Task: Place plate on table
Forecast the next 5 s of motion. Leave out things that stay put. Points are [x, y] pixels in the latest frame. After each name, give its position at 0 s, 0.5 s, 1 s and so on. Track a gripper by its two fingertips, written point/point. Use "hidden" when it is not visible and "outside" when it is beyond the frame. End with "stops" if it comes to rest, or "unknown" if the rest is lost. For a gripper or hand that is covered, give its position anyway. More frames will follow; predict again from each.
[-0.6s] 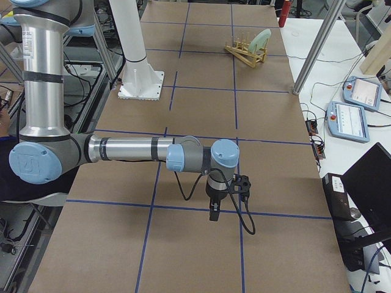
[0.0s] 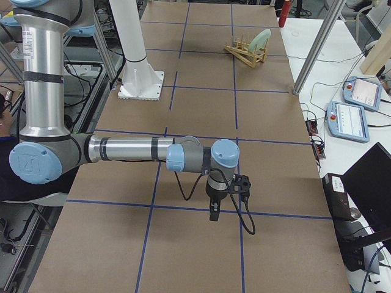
pale green plate: [260, 41] [260, 41] [260, 41] [260, 41] [260, 41] [260, 41] [259, 41] [260, 39] [264, 30] [266, 14] [255, 6]
right gripper: outside outside outside outside [254, 29]/[262, 25] [256, 35]/[264, 31] [259, 36]/[263, 34] [262, 34]/[264, 32] [265, 23]/[267, 22] [269, 7]/[271, 5] outside

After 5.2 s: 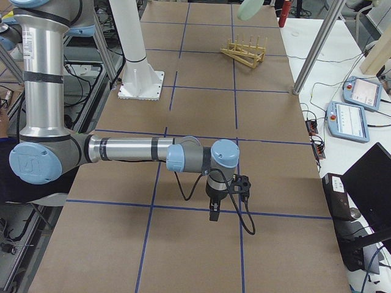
pale green plate: [250, 7] [234, 30] [222, 47] [216, 56] [212, 63] stops
right gripper: outside outside [216, 52]/[216, 49] [208, 61]/[209, 58] [202, 65]/[204, 61] [210, 52]/[214, 47] [228, 31]/[232, 25] [239, 18]/[243, 11] outside outside outside

